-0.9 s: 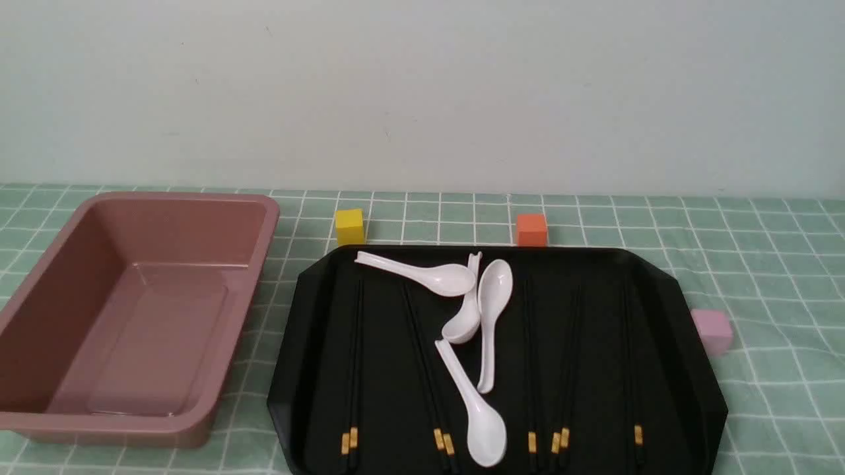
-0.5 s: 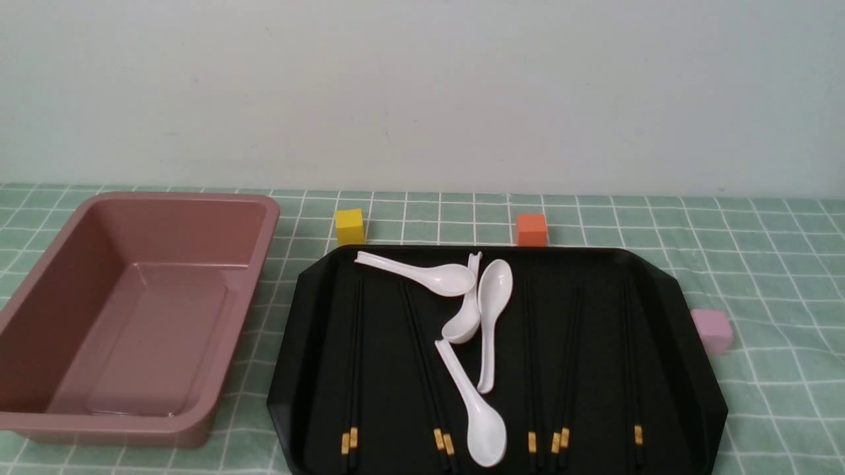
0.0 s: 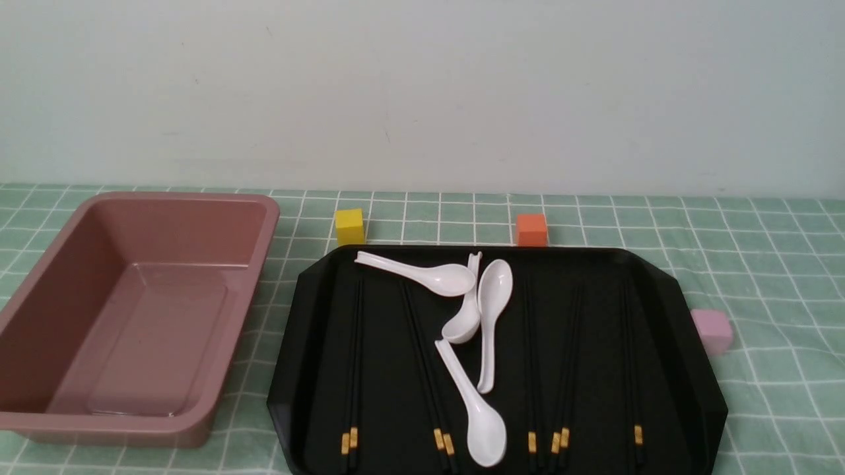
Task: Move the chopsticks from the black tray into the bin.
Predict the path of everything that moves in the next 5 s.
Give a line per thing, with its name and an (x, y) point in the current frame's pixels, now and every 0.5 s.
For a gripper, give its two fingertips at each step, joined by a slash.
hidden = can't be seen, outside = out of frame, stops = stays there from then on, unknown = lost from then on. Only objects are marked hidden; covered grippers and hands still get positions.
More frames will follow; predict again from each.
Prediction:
black chopstick with gold band: (350, 369) (350, 369) (350, 369) (350, 369) (350, 369) (350, 369) (350, 369) (350, 369) (350, 369) (322, 338) (199, 230)
black chopstick with gold band: (358, 365) (358, 365) (358, 365) (358, 365) (358, 365) (358, 365) (358, 365) (358, 365) (358, 365) (328, 332) (208, 222)
robot's left gripper: outside outside outside outside/(46, 466) (23, 302)/(23, 302) (228, 444)/(228, 444) (331, 417)/(344, 414) (336, 394)/(371, 392) (345, 404)/(366, 404) (352, 375)/(365, 374) (139, 237)/(154, 234)

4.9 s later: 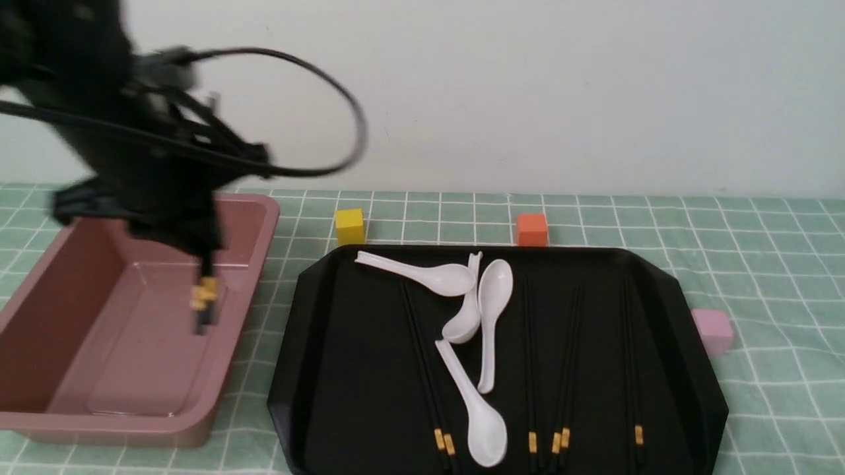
black chopstick with gold band: (203, 219) (179, 272) (156, 325) (141, 356) stops
black chopstick with gold band: (211, 211) (197, 264) (182, 317) (173, 348) stops
robot's left gripper: (200, 245)/(215, 241) (123, 307)/(137, 305) (102, 333)/(130, 329) (83, 340)/(83, 340) (13, 397)/(13, 397) (24, 428)/(24, 428) outside outside stops

